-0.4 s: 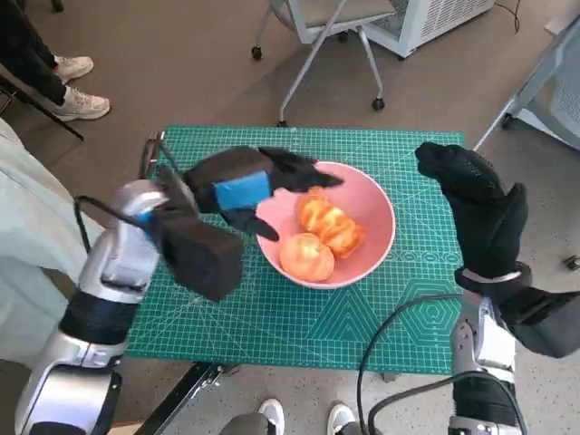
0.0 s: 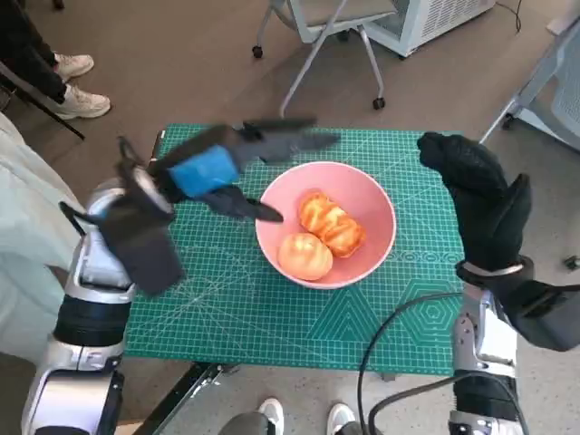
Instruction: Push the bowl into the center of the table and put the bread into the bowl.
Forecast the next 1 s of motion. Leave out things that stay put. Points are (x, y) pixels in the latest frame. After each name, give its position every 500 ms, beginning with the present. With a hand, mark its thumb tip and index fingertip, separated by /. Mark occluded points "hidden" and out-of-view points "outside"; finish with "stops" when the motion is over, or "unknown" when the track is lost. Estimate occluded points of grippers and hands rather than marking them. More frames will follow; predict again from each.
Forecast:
hand on the left: (281, 218)/(337, 139) (261, 173)/(262, 48) (249, 169)/(250, 36)
hand on the right: (524, 177)/(424, 140) (546, 135)/(428, 90) (544, 110)/(424, 66)

